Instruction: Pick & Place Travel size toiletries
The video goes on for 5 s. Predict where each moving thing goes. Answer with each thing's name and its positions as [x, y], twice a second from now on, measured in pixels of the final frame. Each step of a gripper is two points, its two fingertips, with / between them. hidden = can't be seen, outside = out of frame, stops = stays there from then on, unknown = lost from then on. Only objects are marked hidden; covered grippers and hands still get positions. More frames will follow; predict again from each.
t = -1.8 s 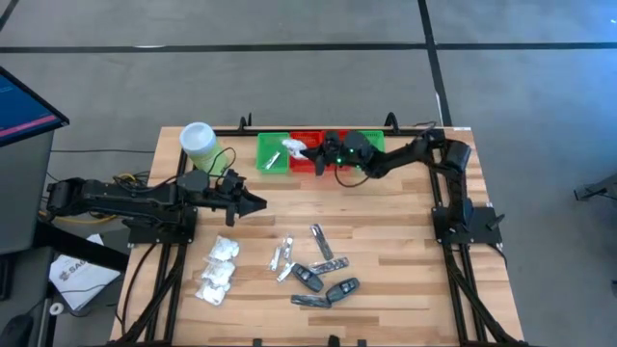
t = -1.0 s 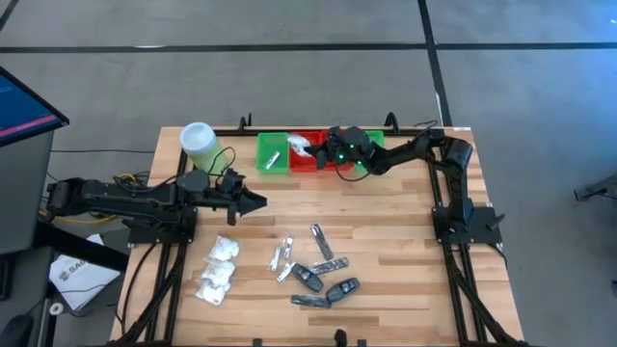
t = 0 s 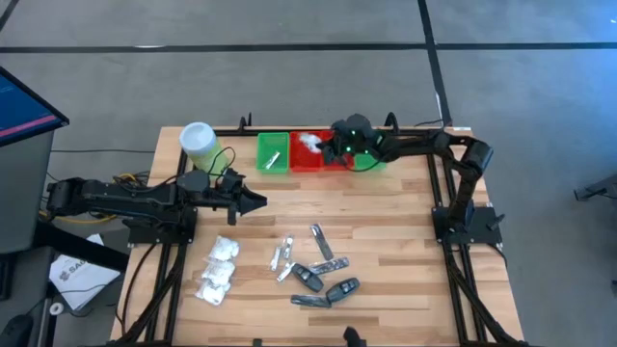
robot's left gripper: [267, 199]/[267, 202] [267, 199]/[267, 202] [267, 199]/[267, 202] [267, 199]/[267, 202] [267, 199]/[267, 202] [267, 199]/[267, 202] [267, 204]/[267, 208] [261, 232]/[261, 234] [261, 247]/[261, 248] [273, 255]/[273, 257] [273, 250]/[277, 255]
robot's right gripper: [315, 147]/[315, 147] [312, 143]/[312, 143] [313, 144]/[313, 143] [312, 140]/[313, 139] [311, 137]/[313, 135] [311, 134]/[313, 131] [300, 159]/[302, 155] [293, 189]/[294, 184] [300, 211]/[301, 206] [303, 223]/[303, 217] [306, 223]/[306, 218]

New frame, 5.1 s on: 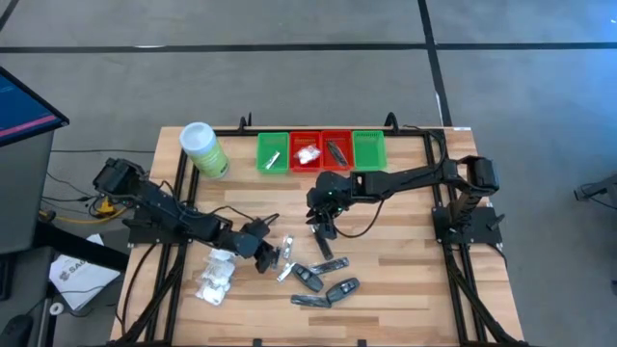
silver nail clipper: [276, 258] [277, 257] [279, 257] [277, 249] [277, 232] [275, 214] [278, 207] [279, 203] [281, 214] stops
robot's left gripper: [274, 250]/[278, 255] [275, 250]/[279, 255] [279, 252]/[279, 253] [278, 245]/[278, 245] [277, 228]/[277, 228] [273, 211]/[273, 211] [275, 203]/[275, 203] [276, 198]/[276, 198] [276, 196]/[276, 196] [279, 214]/[279, 214] [272, 214]/[274, 225]
robot's right gripper: [306, 223]/[306, 218] [306, 223]/[306, 218] [306, 223]/[306, 218] [306, 223]/[306, 218] [301, 220]/[301, 215] [291, 216]/[291, 210] [285, 211]/[285, 206] [282, 210]/[282, 205] [280, 206]/[280, 201] [287, 215]/[287, 210] [288, 218]/[288, 213]

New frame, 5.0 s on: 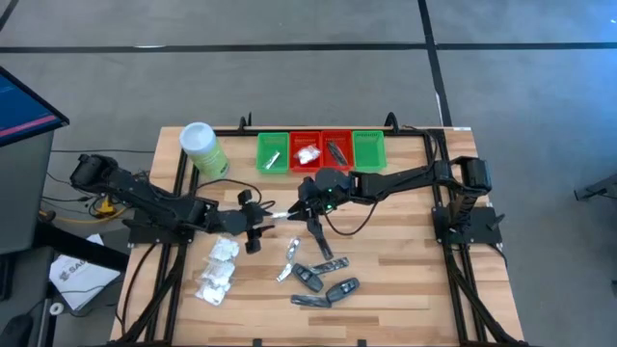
silver nail clipper: [281, 215] [281, 215] [281, 215] [281, 215] [282, 209] [278, 177] [272, 159] [274, 151] [274, 149] [275, 162] [275, 163]
robot's left gripper: [272, 214]/[274, 225] [271, 215]/[273, 226] [272, 211]/[275, 222] [275, 215]/[276, 221] [276, 210]/[277, 213] [272, 179]/[274, 181] [266, 167]/[268, 168] [269, 157]/[271, 158] [269, 155]/[272, 157] [269, 155]/[273, 156] [288, 179]/[290, 182]

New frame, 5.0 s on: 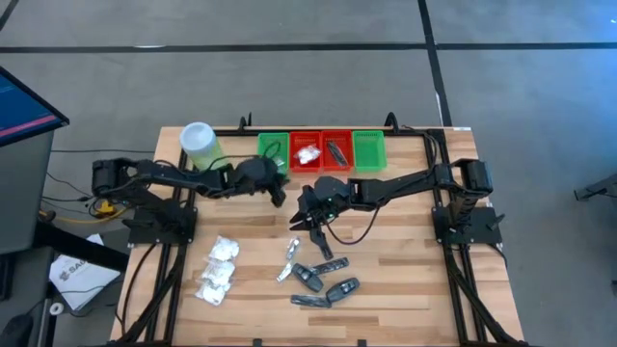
silver nail clipper: [285, 272] [285, 272] [285, 272] [285, 272] [285, 272] [285, 272] [285, 272] [285, 272] [277, 278] [273, 278] [271, 277]
small black bottle: [307, 278] [307, 278] [307, 278] [307, 278] [307, 278] [307, 278] [307, 278] [306, 278] [299, 286] [295, 286] [295, 280]
robot's left gripper: [288, 179]/[290, 182] [294, 211]/[295, 215] [292, 235]/[292, 239] stops
robot's right gripper: [290, 229]/[289, 223] [303, 249]/[302, 244] [312, 292]/[310, 286] [307, 309]/[306, 303] [311, 305]/[309, 289] [306, 294]/[305, 278] [308, 288]/[309, 273] [310, 287]/[311, 271] [306, 294]/[308, 279] [302, 292]/[303, 279] [301, 288]/[303, 275]

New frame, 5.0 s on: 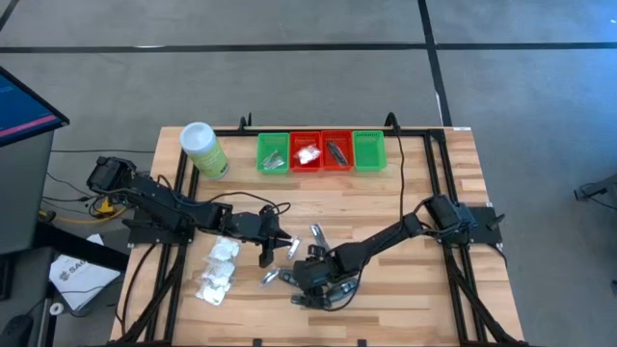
small black bottle: [295, 280] [297, 274] [303, 265] [321, 233] [342, 198] [357, 172] [364, 160] [370, 148] [364, 152] stops
robot's right gripper: [301, 288]/[303, 275] [304, 283]/[305, 270] [312, 274]/[312, 261] [329, 243]/[332, 230] [348, 207]/[354, 196] [356, 182]/[364, 173] [361, 165]/[369, 159] [366, 157]/[374, 152] [361, 160]/[370, 156] [358, 158]/[368, 153] [357, 154]/[366, 149]

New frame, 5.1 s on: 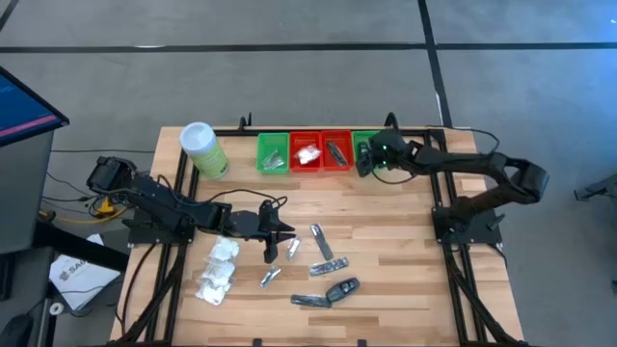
wrapped black comb: [329, 266] [329, 266] [329, 266] [329, 266] [327, 266] [322, 267] [319, 266] [321, 261] [325, 250] [327, 228] [328, 205]
robot's right gripper: [357, 157]/[366, 152] [342, 202]/[346, 193] [340, 254]/[341, 243] [345, 270]/[344, 258] [343, 271]/[342, 259] [337, 272]/[336, 260] [333, 270]/[333, 264] [334, 267]/[334, 267] [334, 259]/[334, 259] [336, 236]/[336, 236] [334, 200]/[334, 200]

